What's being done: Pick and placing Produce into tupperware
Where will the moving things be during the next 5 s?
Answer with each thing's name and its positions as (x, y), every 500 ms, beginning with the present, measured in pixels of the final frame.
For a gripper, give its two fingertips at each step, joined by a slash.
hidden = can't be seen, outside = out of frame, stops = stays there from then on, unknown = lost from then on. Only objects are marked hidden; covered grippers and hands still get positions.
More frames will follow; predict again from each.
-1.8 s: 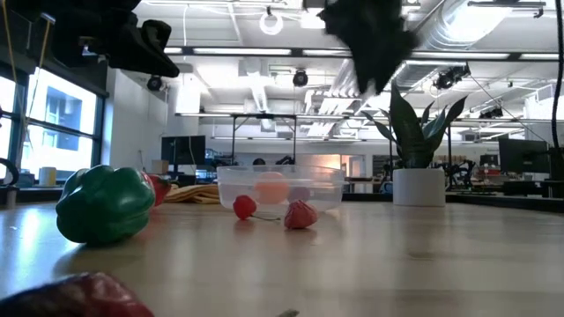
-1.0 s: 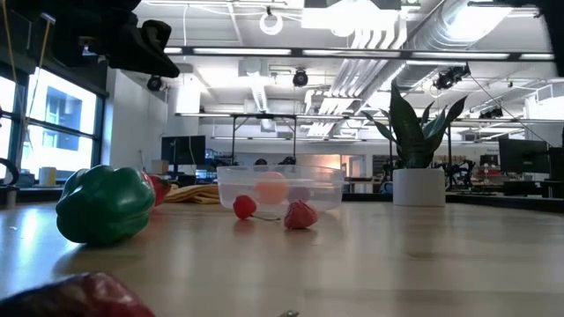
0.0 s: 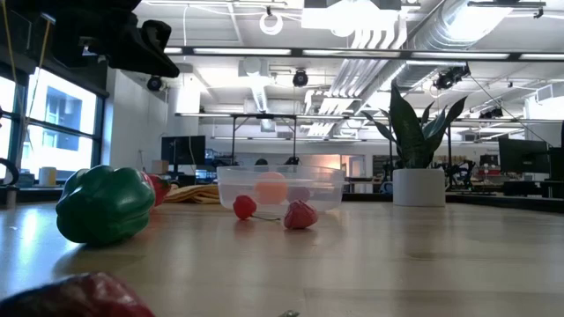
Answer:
robot's right gripper: outside outside outside outside outside outside outside outside outside outside (476, 75)/(497, 81)

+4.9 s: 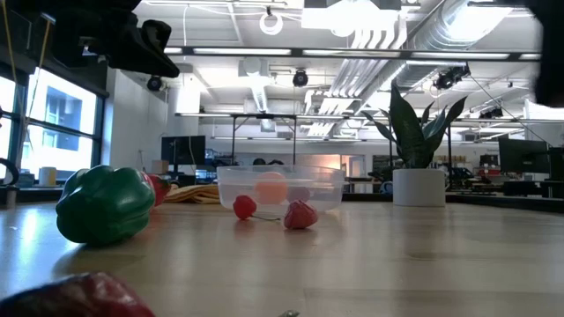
purple onion: hidden hidden (309, 137) (307, 152) (304, 167) (304, 177) (306, 182) (307, 187) stops
robot's right gripper: (540, 102)/outside (330, 62)/(348, 72) (293, 147)/(309, 154) (286, 171)/(302, 174) (288, 190)/(303, 190) (287, 192)/(302, 191) (285, 192)/(303, 191) (293, 148)/(312, 151) (328, 59)/(335, 72) (402, 79)/(388, 86) (364, 112)/(357, 132)

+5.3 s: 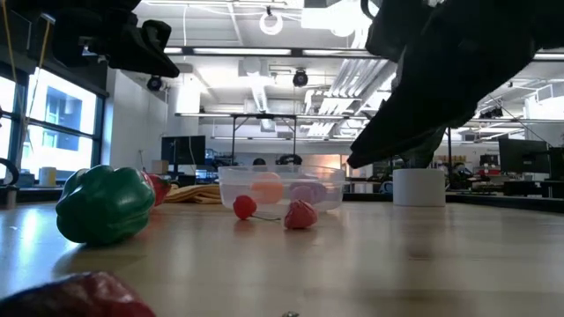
wrinkled red pepper: (300, 215) (300, 215) (300, 215) (300, 215) (300, 215) (300, 215) (300, 215) (300, 215) (302, 186) (313, 95) (321, 142)
robot's right gripper: (353, 153)/(348, 166) (335, 181)/(328, 188) (311, 214)/(309, 213) (307, 208)/(305, 208) (296, 227)/(294, 223) (294, 227)/(293, 224) (294, 227)/(294, 225) (292, 224)/(292, 222) (287, 194)/(287, 196) (304, 77)/(307, 87) (308, 154)/(313, 159)

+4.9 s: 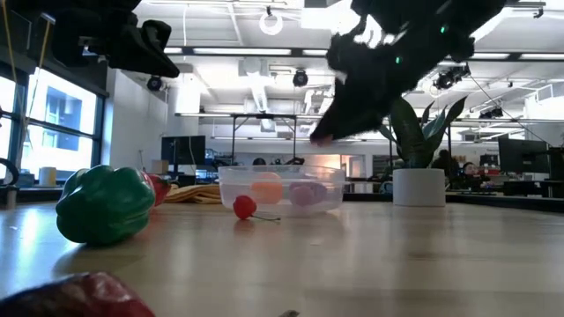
wrinkled red pepper: (323, 134) (316, 176) (321, 184) (324, 188) (328, 192) (330, 195) (330, 195) hidden hidden hidden hidden
clear plastic tupperware: (282, 189) (282, 189) (285, 189) (285, 189) (286, 189) (286, 189) (285, 189) (281, 189) (277, 189) (273, 189) (271, 189)
small purple fruit: (302, 195) (302, 195) (308, 195) (308, 196) (309, 196) (309, 196) (307, 196) (303, 196) (298, 196) (293, 196) (288, 196)
robot's right gripper: (311, 142)/(315, 147) (305, 177)/(310, 179) (308, 182)/(313, 184) (306, 180)/(313, 183) (288, 78)/(289, 96) (270, 171)/(280, 172) (240, 192)/(257, 188) (235, 200)/(253, 196) (234, 202)/(252, 201) (235, 208)/(249, 207) (234, 210)/(248, 209)

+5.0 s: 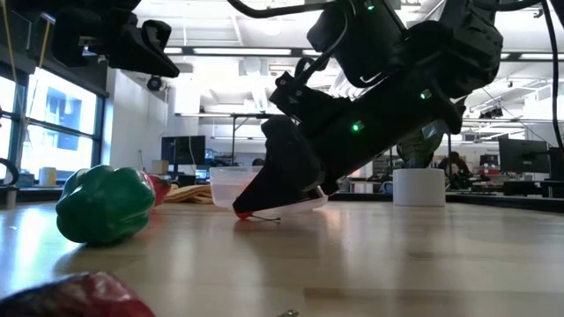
small red pepper with stem: (245, 207) (245, 207) (245, 207) (242, 192) (239, 173) (259, 129) (278, 137) (283, 177) (282, 187) (282, 191) (282, 194)
robot's right gripper: (234, 210)/(248, 209) (234, 209)/(244, 209) (235, 211)/(245, 210) (236, 211)/(244, 211) (231, 198)/(238, 198) (254, 107)/(260, 111) (273, 144)/(278, 146) (274, 182)/(279, 183) (272, 189)/(277, 190) stops

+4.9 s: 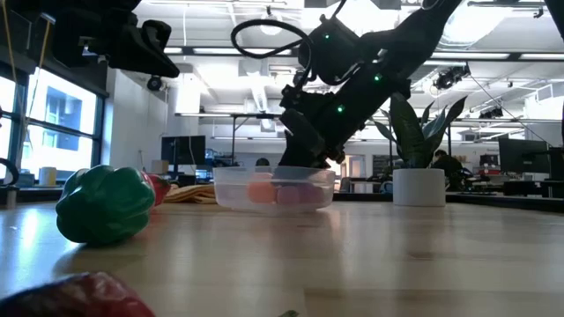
robot's right gripper: (271, 185)/(279, 186) (283, 177)/(290, 178) (289, 150)/(295, 152) (310, 99)/(309, 106) (358, 64)/(355, 70) (383, 61)/(379, 69) (393, 83)/(388, 87) (389, 90)/(388, 92) stops

